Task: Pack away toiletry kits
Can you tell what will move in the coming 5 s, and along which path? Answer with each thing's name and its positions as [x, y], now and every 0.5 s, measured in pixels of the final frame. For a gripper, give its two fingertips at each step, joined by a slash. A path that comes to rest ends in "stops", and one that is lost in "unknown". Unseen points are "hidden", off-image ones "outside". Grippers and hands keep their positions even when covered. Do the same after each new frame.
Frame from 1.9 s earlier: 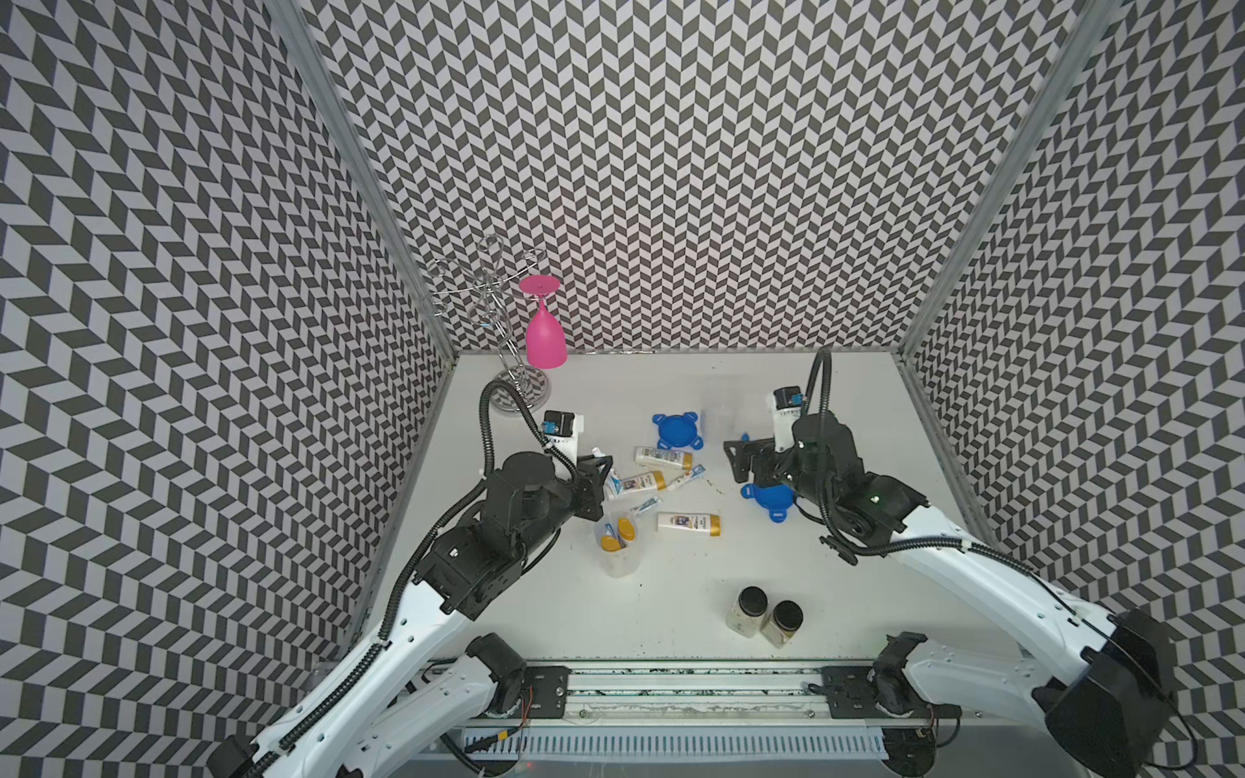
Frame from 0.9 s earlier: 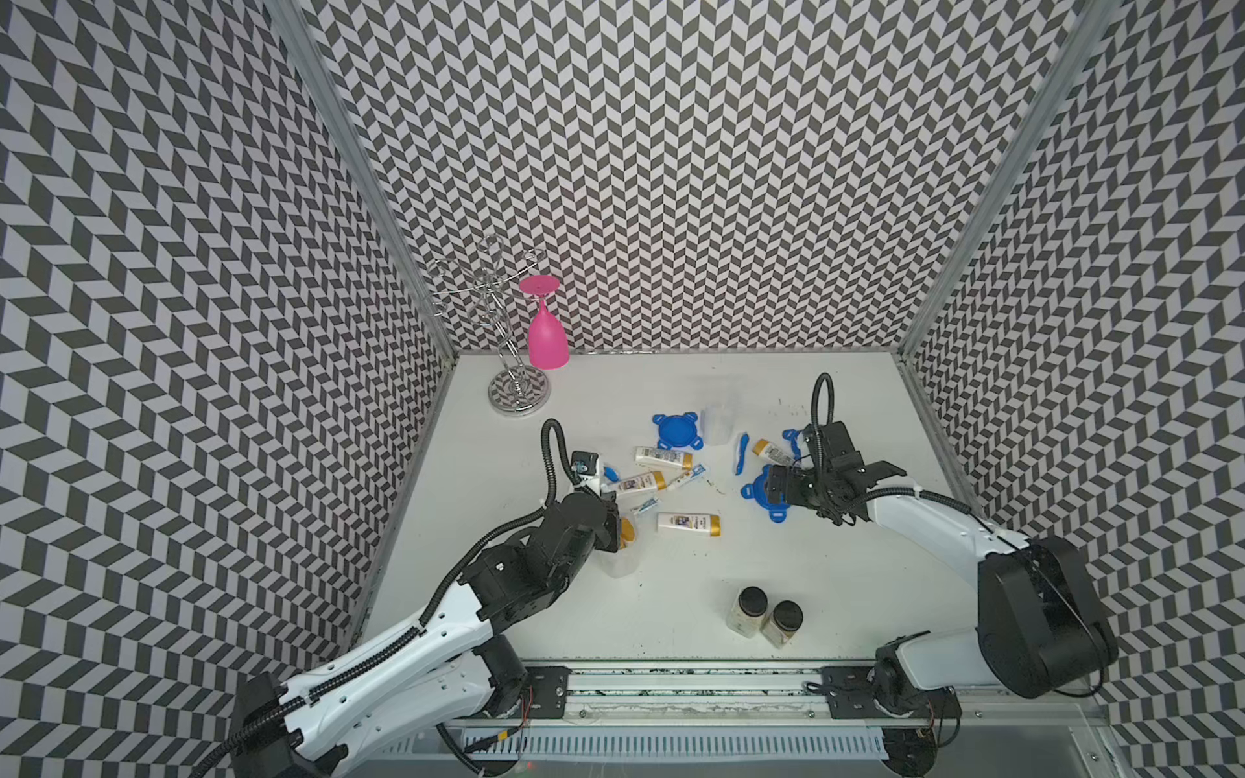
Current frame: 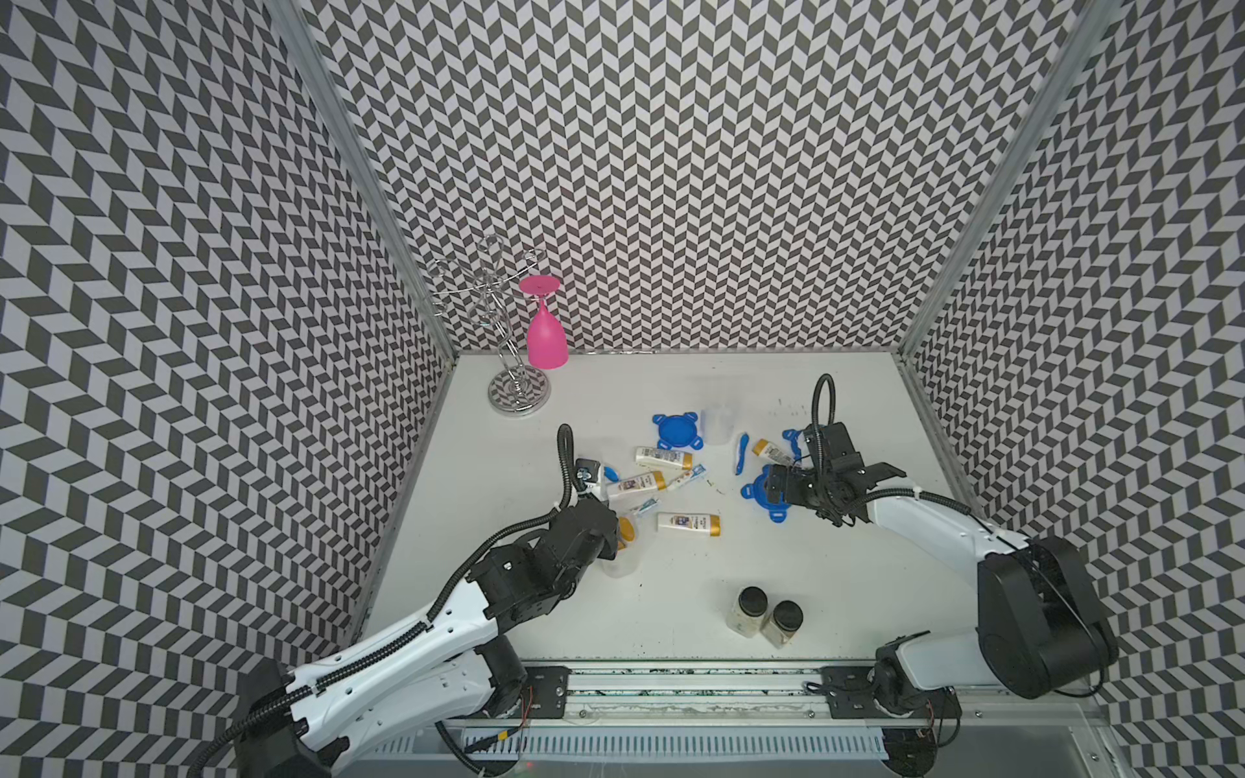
blue clip-on lid: [768, 494] [763, 495] [758, 495] [753, 496] [735, 498] [717, 500] [711, 498] [712, 498] [704, 493] [671, 480] [626, 508]
robot's left gripper: [598, 502]/[604, 503] [582, 507]/[615, 510] [578, 483]/[627, 486] [562, 474]/[610, 473] [565, 477]/[611, 477] [566, 481]/[611, 482] [563, 479]/[609, 481] [554, 477]/[600, 477] [550, 476]/[597, 475] [538, 477]/[578, 466] [513, 488]/[550, 465]
robot's right gripper: [766, 486]/[812, 494] [765, 485]/[810, 493] [757, 495]/[802, 500] [740, 486]/[783, 488] [701, 487]/[741, 476] [700, 489]/[742, 481] [684, 498]/[727, 488] [688, 505]/[728, 489] [691, 506]/[726, 489] [669, 478]/[700, 449] [618, 523]/[643, 484]

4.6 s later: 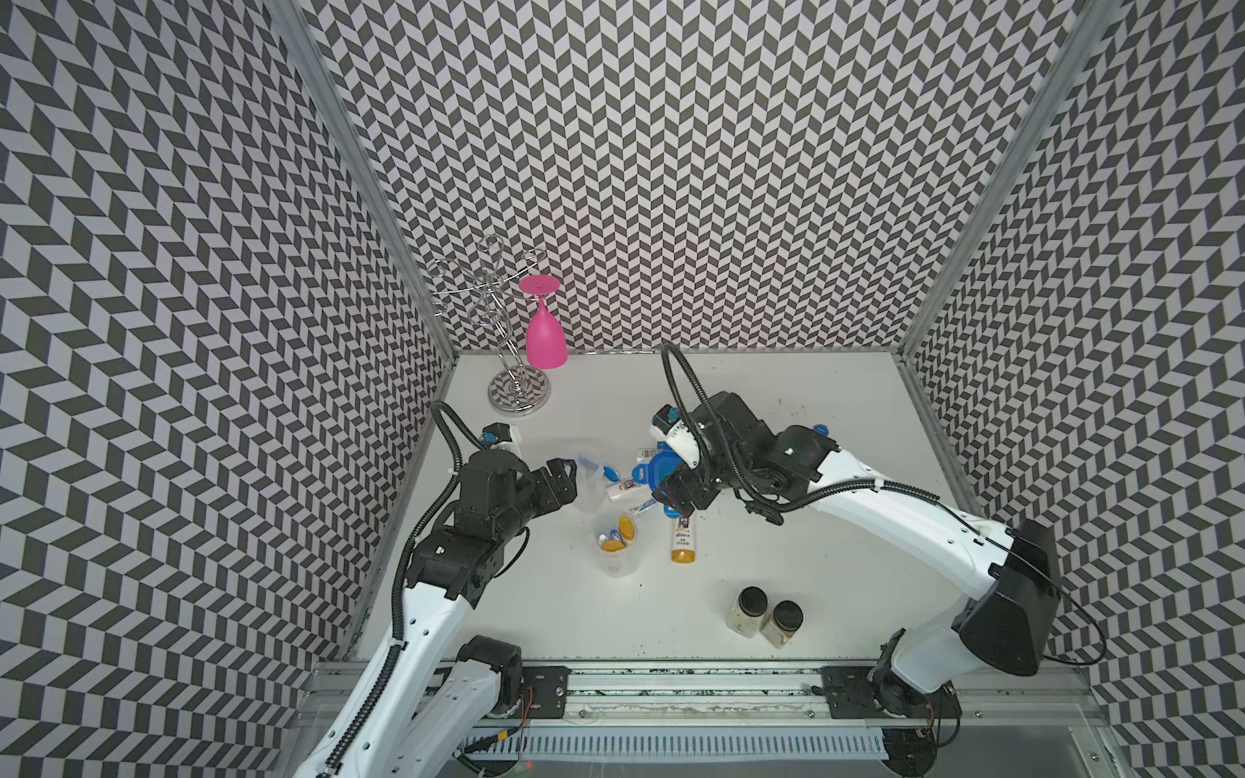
blue clip-on lid: [663, 477] [617, 515] [612, 522] stops
robot's left gripper: [534, 478]/[573, 464] [511, 491]/[549, 467] [508, 500]/[545, 475] [507, 501]/[544, 475] [510, 501]/[548, 476] [511, 496]/[554, 474] [517, 501]/[567, 487] [572, 521]/[605, 519] [573, 528]/[605, 525] [580, 533]/[607, 530] [585, 533]/[611, 530]
robot's right gripper: [657, 493]/[686, 461] [614, 530]/[637, 491] [607, 539]/[627, 498] [604, 549]/[624, 507] [603, 546]/[623, 505] [600, 549]/[625, 501] [613, 525]/[643, 488] [637, 519]/[655, 503] [635, 528]/[650, 515] stops

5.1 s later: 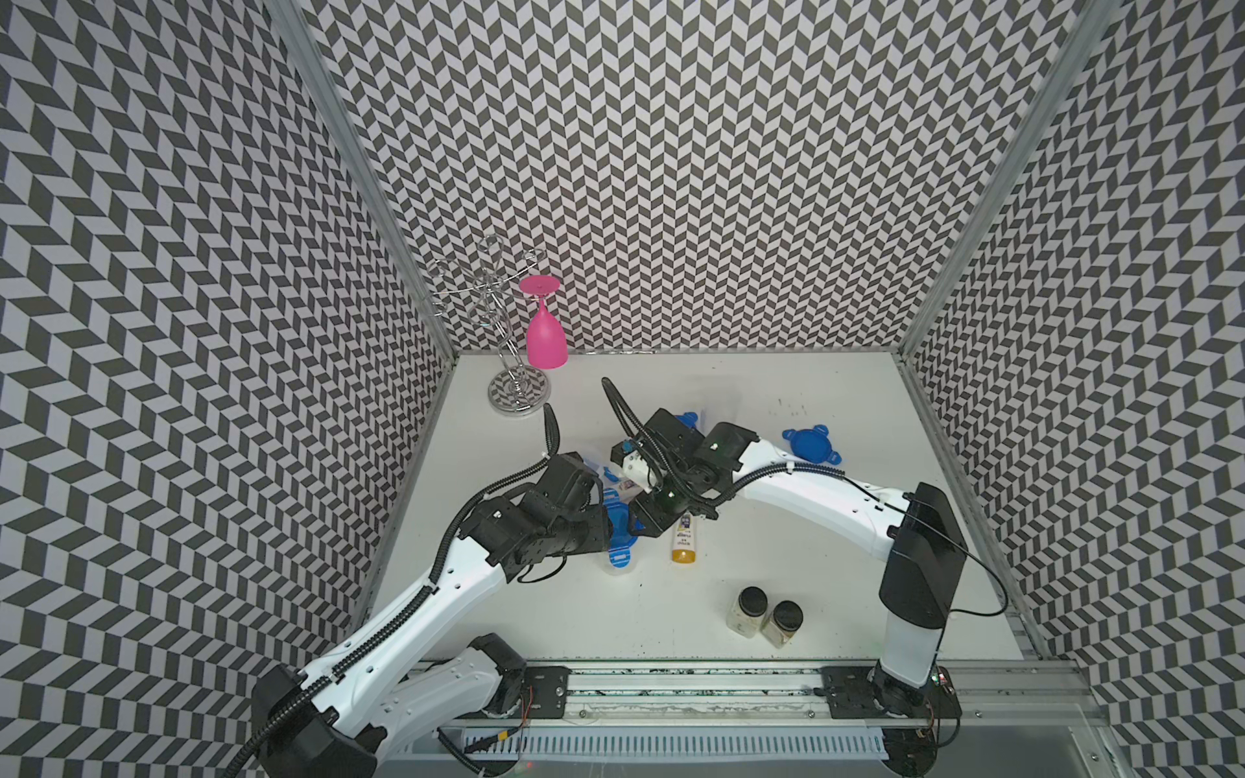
robot's left gripper: [586, 532]/[612, 529] [592, 535]/[619, 529] [595, 536]/[620, 529] [585, 540]/[614, 529] [583, 501]/[608, 495] [593, 517]/[612, 512] [595, 537]/[612, 530] [577, 529]/[604, 521] [583, 503]/[611, 501] [590, 514]/[615, 514] [593, 521]/[623, 521]
robot's right gripper: [630, 532]/[644, 520] [629, 538]/[641, 528] [629, 542]/[642, 533] [628, 531]/[646, 515] [655, 543]/[669, 531] [645, 545]/[657, 535] [643, 534]/[655, 523] [653, 528]/[668, 516] [654, 543]/[669, 530] stops

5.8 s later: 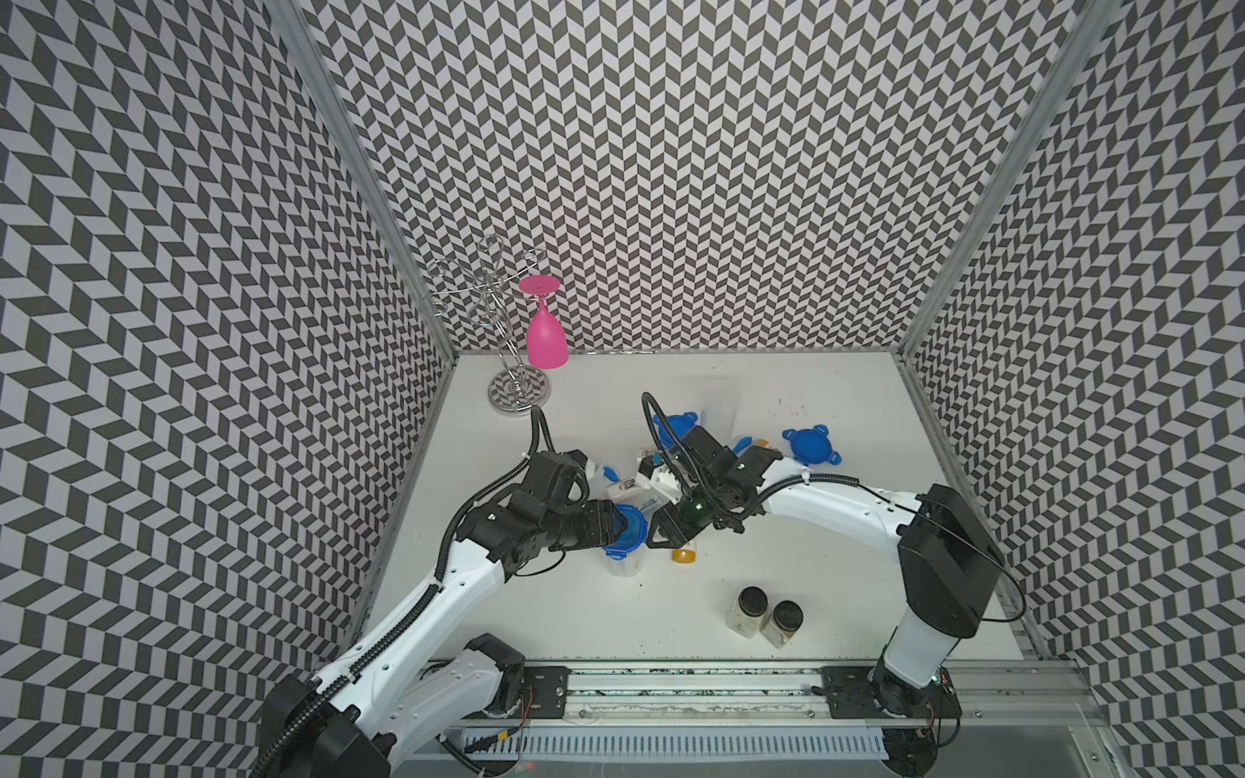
blue clip-on lid: [621, 531] [621, 532] [621, 533] [621, 534] [622, 535] hidden hidden [763, 453] stops
clear plastic container with toiletries: [622, 548] [622, 548] [622, 548] [623, 548] [633, 540] [676, 505] [724, 480] [755, 469] [757, 475] stops
robot's left gripper: [601, 529]/[628, 525] [584, 523]/[631, 518] [579, 516]/[632, 513] [595, 530]/[650, 530] [597, 532]/[641, 534] [634, 497]/[684, 505] [712, 456]/[756, 472] [742, 447]/[782, 467] [745, 450]/[786, 472] [741, 435]/[787, 457] [624, 398]/[672, 405]
robot's right gripper: [646, 545]/[659, 535] [645, 540]/[659, 529] [661, 523]/[692, 503] [687, 504]/[721, 489] [710, 476]/[746, 464] [766, 433]/[810, 433] [842, 406]/[891, 424] [854, 419]/[906, 440] [862, 417]/[915, 438] [867, 408]/[922, 428] [759, 382]/[808, 380]

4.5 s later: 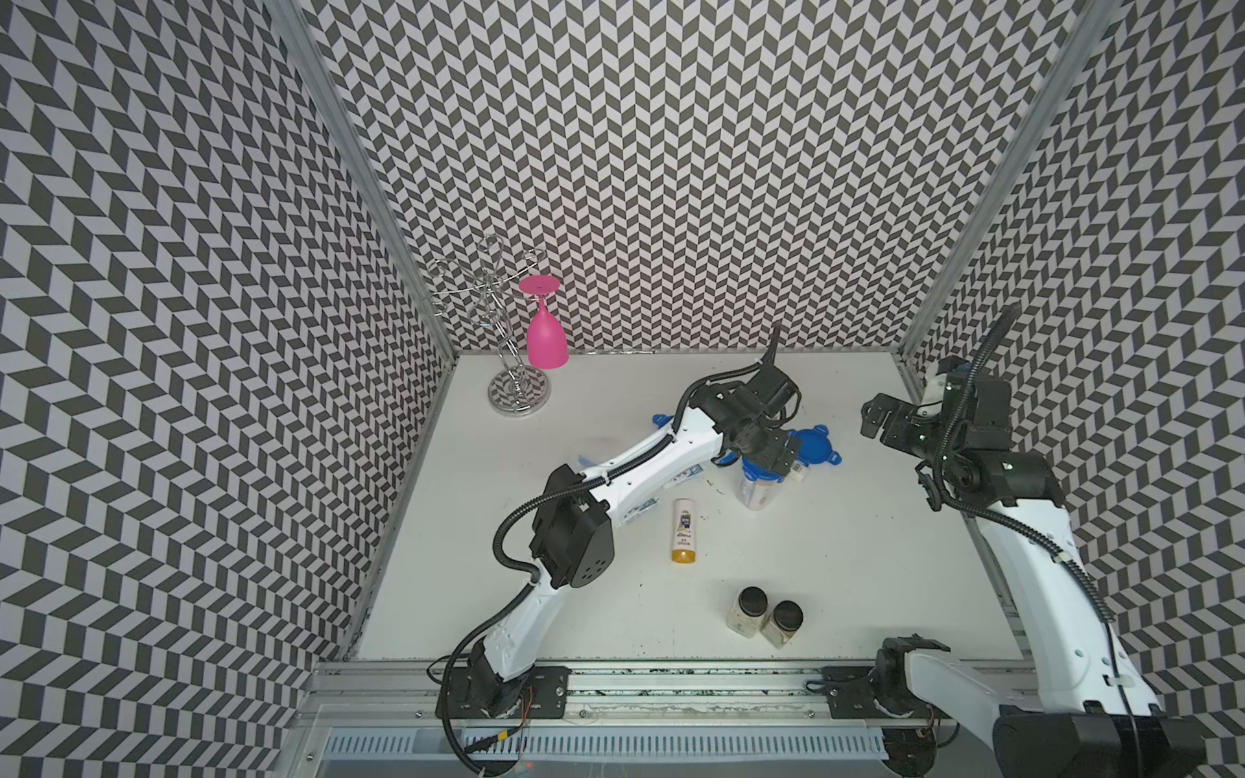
white shampoo bottle with orange cap: [683, 531] [683, 531] [683, 531] [683, 531] [683, 531] hidden hidden [697, 516] [697, 505] [695, 493] [696, 462]
robot's left gripper: [741, 435]/[787, 457] [624, 398]/[672, 405] [643, 468]/[681, 485] [654, 510]/[690, 523] [665, 524]/[697, 535] [685, 547]/[714, 561] [689, 516]/[720, 541] [677, 510]/[708, 542] [681, 528]/[704, 555] [681, 530]/[693, 543] [673, 486]/[687, 496]
robot's right gripper: [867, 408]/[922, 428] [759, 382]/[808, 380] [707, 404]/[750, 397] [746, 391]/[791, 390] [750, 394]/[795, 391] [752, 393]/[797, 389] [755, 394]/[801, 390] [756, 393]/[802, 389] [762, 396]/[809, 393] [761, 406]/[805, 403] [746, 417]/[783, 414]

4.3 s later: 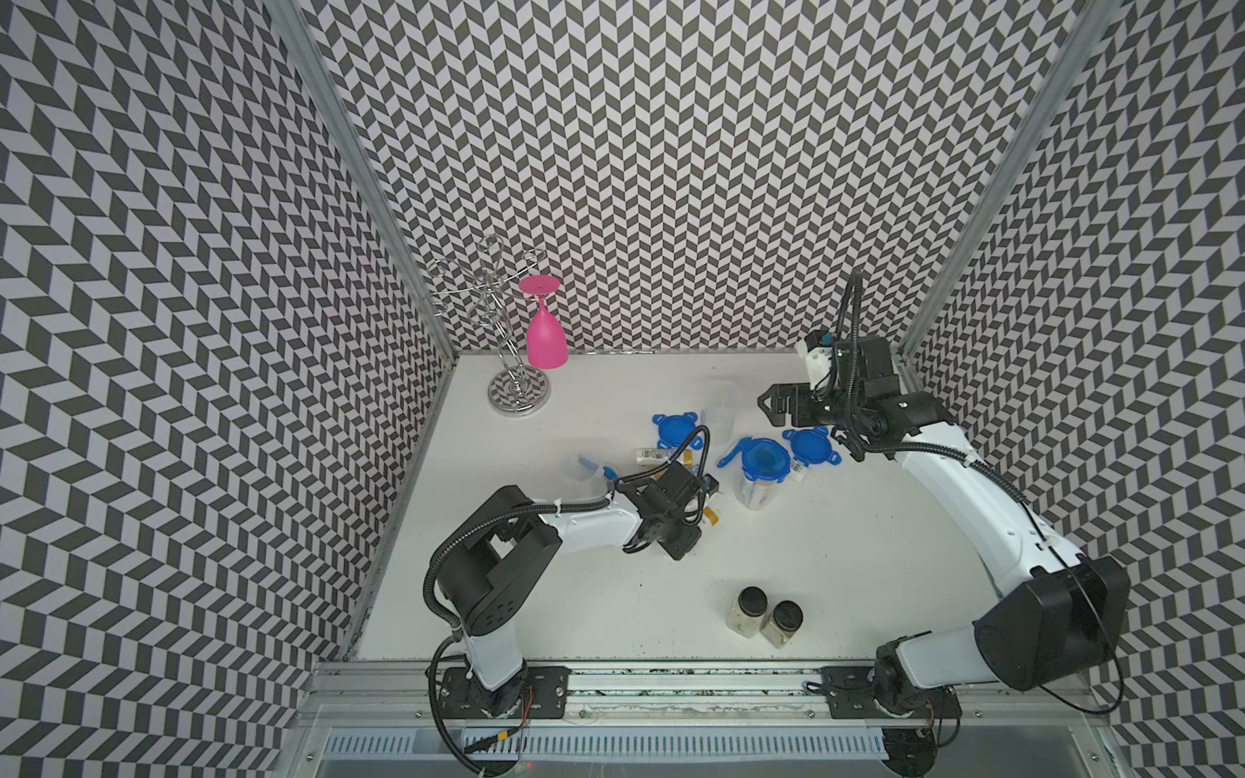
white shampoo bottle with orange cap: [694, 504] [695, 473] [697, 443] [698, 442] [701, 434] [727, 392] [732, 385] [724, 405] [719, 422] stops
robot's left gripper: [681, 529]/[694, 543] [672, 519]/[686, 531] [688, 450]/[703, 460] [691, 446]/[706, 456] [692, 441]/[706, 452] [663, 418]/[705, 441] [640, 421]/[684, 438] [641, 417]/[685, 434] [640, 413]/[684, 430] [636, 412]/[679, 428] [619, 408]/[662, 420]
robot's right gripper: [761, 401]/[806, 398] [754, 422]/[795, 419] [722, 421]/[748, 418] [692, 441]/[710, 440] [692, 430]/[698, 430] [724, 374]/[734, 372] [729, 361]/[739, 359] [721, 385]/[734, 381] [732, 375]/[763, 370] [792, 441]/[822, 447] [767, 461]/[797, 463]

